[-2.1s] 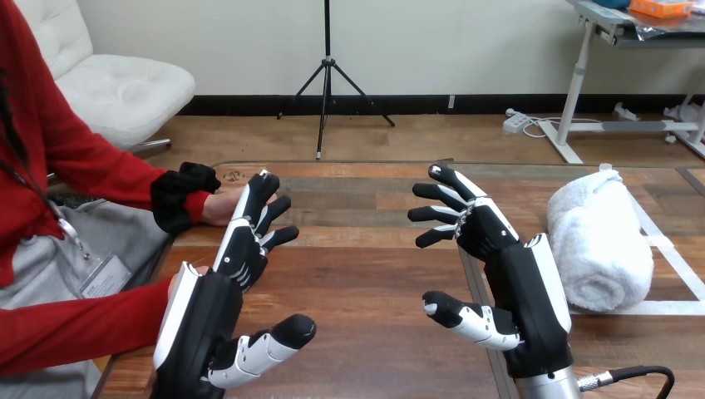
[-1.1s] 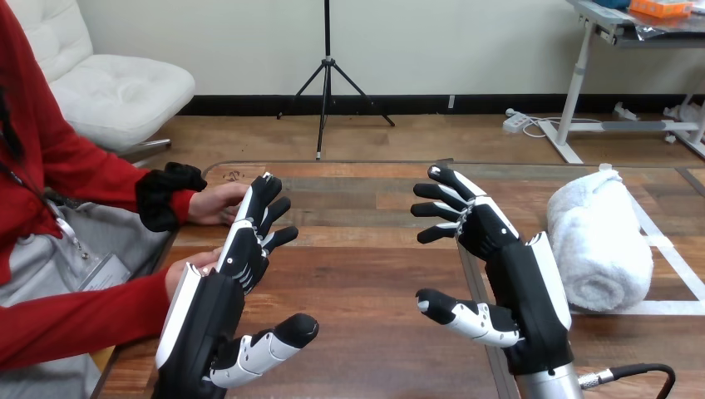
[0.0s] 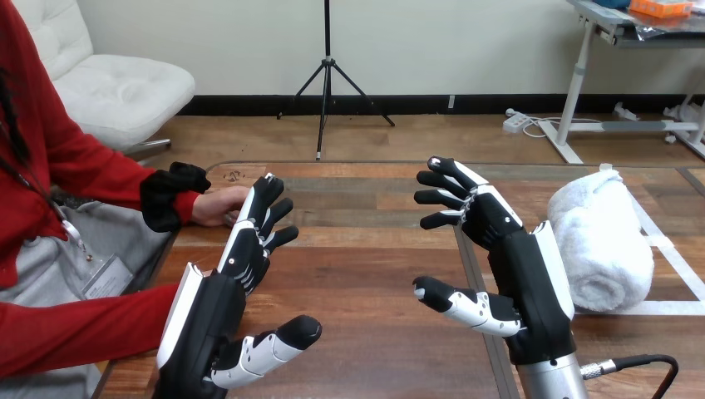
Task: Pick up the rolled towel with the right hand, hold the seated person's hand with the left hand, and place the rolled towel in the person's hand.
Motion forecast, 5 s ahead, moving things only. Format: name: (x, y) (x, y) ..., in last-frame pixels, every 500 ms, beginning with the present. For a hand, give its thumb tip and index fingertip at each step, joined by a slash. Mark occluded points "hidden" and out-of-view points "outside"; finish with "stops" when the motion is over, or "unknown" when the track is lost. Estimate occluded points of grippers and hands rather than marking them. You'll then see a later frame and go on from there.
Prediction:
human hand on the left: (216, 271)/(220, 285) (216, 271)/(220, 285) (218, 269)/(222, 284) (221, 262)/(221, 277) (225, 254)/(220, 269) (216, 254)/(214, 266) (204, 249)/(201, 265) (205, 250)/(196, 268) (188, 254)/(198, 249) (197, 244)/(193, 255) (204, 231)/(190, 239)
human hand on the right: (259, 195)/(245, 218) (259, 195)/(245, 218) (260, 198)/(247, 219) (213, 220)/(224, 229) (154, 248)/(194, 242) (145, 250)/(176, 246) (167, 239)/(186, 237) (165, 235)/(179, 237) (152, 240)/(170, 240) (151, 234)/(169, 234) (149, 227)/(167, 231)

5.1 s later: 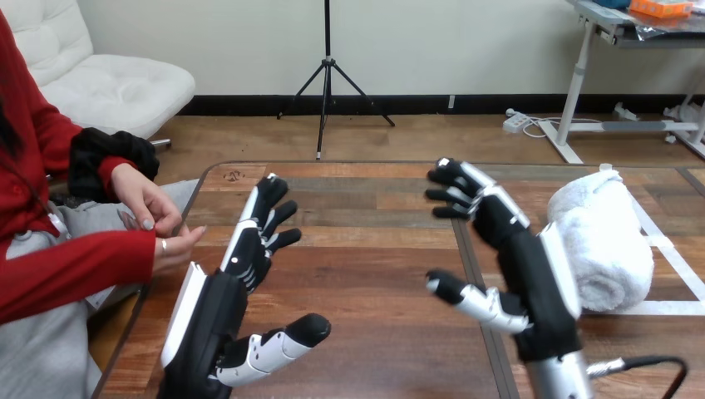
left robot hand: (326, 324)/(277, 176) (336, 322)/(285, 172) (344, 320)/(292, 168) (345, 319)/(293, 166) (343, 319)/(291, 166) (343, 319)/(291, 167) (345, 321)/(295, 170) (348, 322)/(299, 174) (351, 324)/(303, 178) stops
right robot hand: (428, 280)/(438, 164) (465, 229)/(487, 120) (498, 182)/(539, 73) (511, 153)/(568, 52) (517, 133)/(587, 46) (524, 119)/(602, 43) (535, 112)/(611, 42) (545, 105)/(620, 42) (551, 111)/(625, 56) (550, 136)/(624, 96) (554, 157)/(627, 137)
human hand on the left: (205, 228)/(189, 235) (196, 232)/(192, 238) (188, 235)/(193, 247) (200, 241)/(204, 258) (222, 250)/(224, 268) (236, 257)/(237, 274) (240, 260)/(239, 277) (243, 264)/(242, 280) (247, 266)/(244, 281) stops
human hand on the right: (149, 226)/(166, 230) (156, 229)/(171, 230) (160, 233)/(173, 232) (182, 223)/(192, 227) (218, 203)/(224, 217) (245, 191)/(247, 211) (256, 192)/(255, 211) (267, 192)/(264, 211) (275, 192)/(270, 210) stops

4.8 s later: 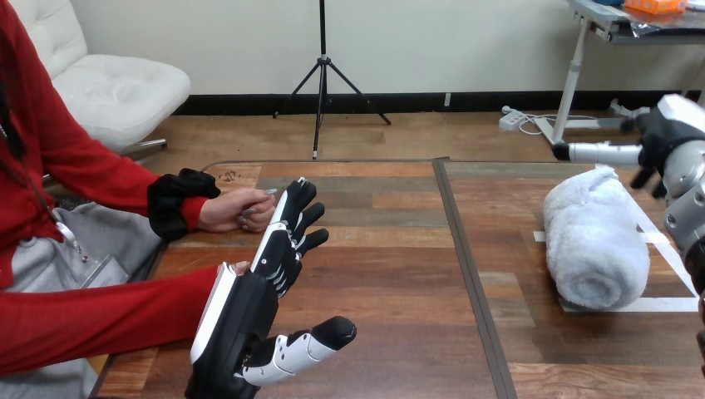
left robot hand: (352, 327)/(305, 180) (349, 326)/(304, 180) (346, 324)/(302, 179) (341, 323)/(298, 175) (339, 324)/(296, 171) (339, 326)/(297, 172) (334, 330)/(293, 175) (329, 341)/(287, 183) (324, 350)/(285, 190) (322, 356)/(282, 193) (326, 364)/(287, 195)
right robot hand: (553, 151)/(624, 126) (557, 166)/(632, 154) (557, 179)/(638, 177) (544, 179)/(632, 178) (533, 177)/(627, 179) (527, 177)/(622, 181) (528, 185)/(623, 191) (530, 199)/(624, 207) (531, 204)/(624, 217) (529, 209)/(622, 224) (531, 211)/(624, 226)

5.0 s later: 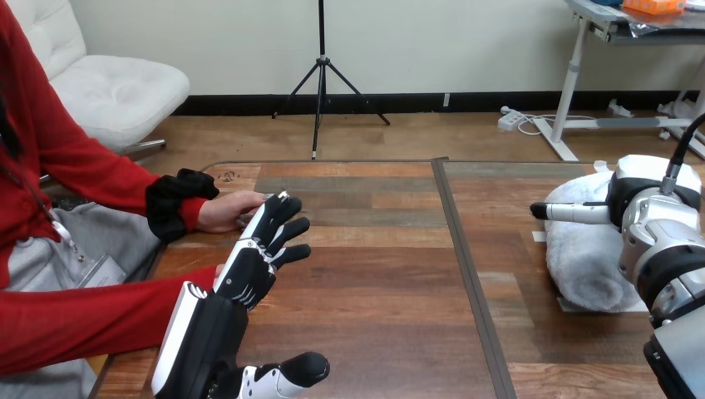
rolled white towel: (597, 242) (601, 245) (598, 245) (593, 242) (582, 239) (568, 237) (553, 237) (535, 235) (509, 234) (484, 231) (471, 229)
left robot hand: (326, 364)/(287, 195) (325, 371)/(289, 198) (322, 374)/(286, 201) (321, 377)/(286, 201) (318, 378)/(286, 199) (318, 379)/(283, 194) (317, 378)/(283, 194) (318, 379)/(286, 195) (315, 377)/(283, 193) stops
right robot hand: (531, 211)/(624, 226) (533, 229)/(621, 229) (532, 237)/(615, 228) (532, 242)/(608, 225) (539, 258)/(596, 218) (539, 266)/(582, 213) (535, 271)/(567, 212) (518, 267)/(548, 211) (492, 261)/(523, 208) (470, 257)/(501, 207) (460, 254)/(492, 207)

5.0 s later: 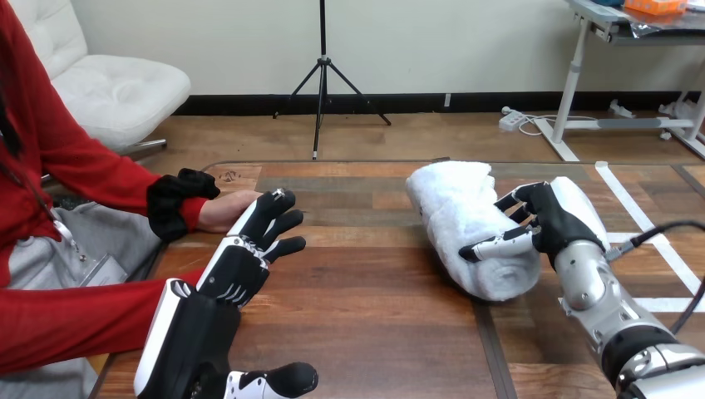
rolled white towel: (471, 229) (461, 228) (450, 226) (441, 227) (433, 228) (425, 225) (418, 223) (411, 221) stops
left robot hand: (314, 375)/(283, 192) (313, 374)/(283, 193) (311, 373)/(282, 193) (309, 371)/(275, 192) (314, 365)/(262, 190) (304, 353)/(240, 184) (270, 334)/(199, 171) (236, 316)/(157, 157) (207, 314)/(139, 150) (182, 323)/(133, 159) (161, 334)/(132, 180)
right robot hand: (460, 254)/(492, 207) (451, 255)/(483, 208) (441, 257)/(474, 208) (432, 262)/(465, 211) (427, 270)/(460, 216) (420, 274)/(453, 214) (414, 278)/(448, 213) (409, 281)/(444, 212) (407, 288)/(443, 218) stops

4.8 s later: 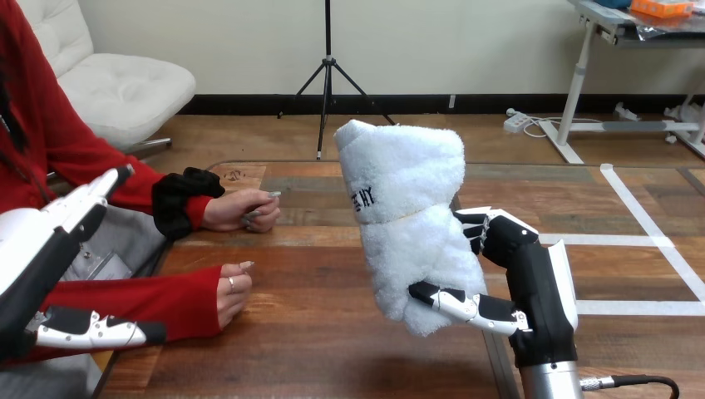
rolled white towel: (411, 225) (413, 219) (415, 214) (418, 210) (422, 208) (424, 204) (425, 200) (426, 198) (427, 196) stops
left robot hand: (165, 332)/(131, 170) (154, 338)/(134, 195) (143, 344)/(138, 221) (138, 344)/(138, 235) (140, 343)/(141, 239) (144, 345)/(148, 243) (152, 348)/(155, 248) (162, 352)/(164, 255) (172, 354)/(179, 263) (176, 354)/(187, 266) (176, 353)/(191, 269)
right robot hand: (410, 290)/(445, 217) (412, 288)/(447, 211) (413, 285)/(450, 205) (417, 285)/(454, 201) (420, 285)/(459, 200) (422, 285)/(462, 198) (423, 284)/(464, 196) (424, 283)/(465, 195) stops

